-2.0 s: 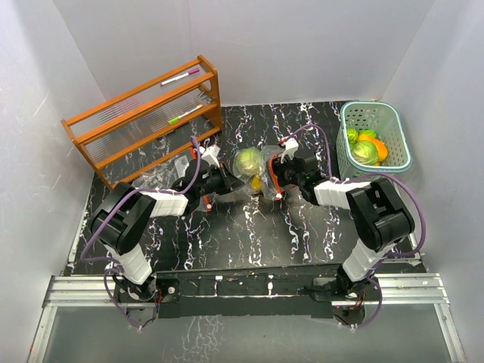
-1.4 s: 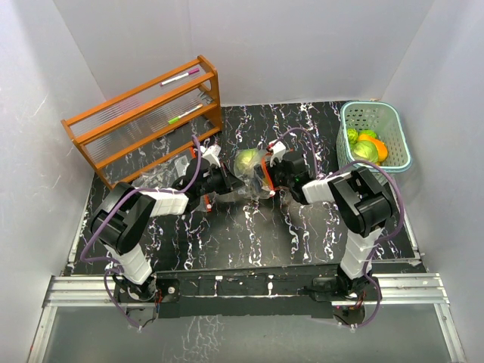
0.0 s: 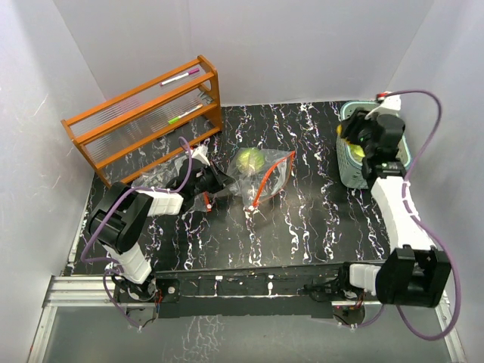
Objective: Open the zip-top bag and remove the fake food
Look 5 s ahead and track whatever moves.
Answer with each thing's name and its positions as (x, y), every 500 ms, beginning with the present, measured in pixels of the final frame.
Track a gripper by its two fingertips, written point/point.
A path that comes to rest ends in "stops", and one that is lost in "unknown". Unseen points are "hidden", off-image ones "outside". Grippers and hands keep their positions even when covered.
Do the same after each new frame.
green fake cabbage: (250, 161) (249, 162) (249, 163) (248, 164) (246, 165) (244, 165) (243, 164) (245, 166) (244, 168) (252, 165) (267, 159)
yellow fake starfruit: (343, 131) (352, 130) (357, 131) stops
robot's left gripper: (234, 180)/(234, 180) (235, 182)/(235, 181) (236, 181)/(236, 181) (241, 182)/(242, 182) (235, 184)/(244, 182) (221, 162)/(229, 160) (232, 148)/(234, 148) (244, 153)/(244, 153) (246, 154)/(246, 154) (242, 162)/(242, 162) (235, 169)/(236, 169)
robot's right gripper: (341, 122)/(353, 125) (348, 126)/(372, 132) (291, 161)/(295, 161) (267, 173)/(269, 172) (259, 165)/(261, 165) (256, 170)/(258, 170) (253, 167)/(257, 166) (246, 168)/(260, 165) (242, 171)/(257, 166) (250, 174)/(255, 173) (273, 154)/(281, 152)

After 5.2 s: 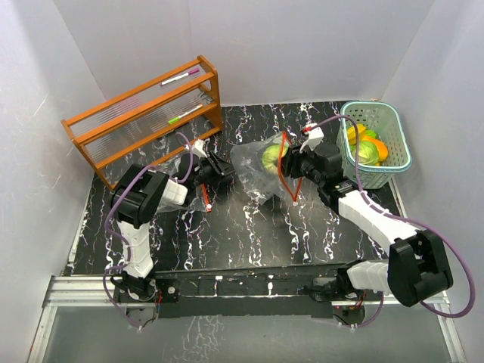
clear zip-top bag with orange zipper: (267, 168) (283, 163) (277, 170) (278, 172) (289, 189) (290, 193) stops
green fake cabbage: (275, 158) (291, 148) (291, 175) (288, 179) (293, 163) (343, 129) (381, 125) (386, 143) (386, 146) stops
yellow fake starfruit: (356, 133) (356, 133) (356, 133) (356, 133) hidden hidden (366, 132) (366, 132) (366, 132) hidden (366, 132)
light teal plastic basket: (374, 144) (374, 144) (374, 144) (374, 144) (374, 144) (375, 144) (383, 142) stops
robot's left gripper: (235, 170)/(238, 167) (230, 164)/(235, 159) (233, 160)/(242, 153) (252, 157)/(265, 152) (269, 179)/(284, 175) (264, 172)/(280, 170) (247, 156)/(263, 155) (230, 153)/(246, 149) (216, 155)/(233, 150) (213, 158)/(230, 152) (199, 157)/(218, 150)
robot's right gripper: (277, 161)/(286, 159) (292, 151)/(303, 150) (293, 167)/(304, 165) (287, 180)/(297, 177) (289, 167)/(299, 164) (338, 128)/(350, 130) (381, 121)/(392, 126) (368, 125)/(395, 137) (367, 126)/(393, 138) (357, 114)/(382, 120) (306, 177)/(330, 175)

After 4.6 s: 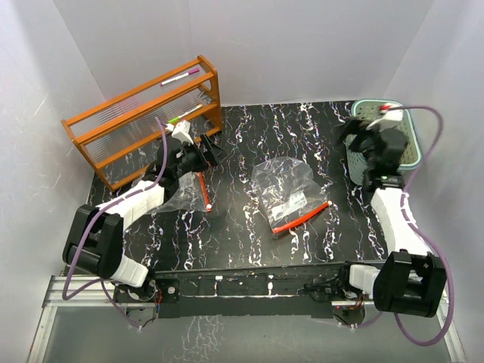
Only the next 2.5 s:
green fake cabbage: (387, 147) (389, 149) (399, 152) stops
robot's left gripper: (211, 158)/(228, 152) (198, 157)/(216, 150) (187, 164)/(207, 158) (167, 163)/(190, 157) (147, 174)/(171, 170) (142, 180)/(165, 177)
robot's right gripper: (335, 127)/(360, 130) (307, 175)/(331, 173) (312, 179)/(337, 178) stops

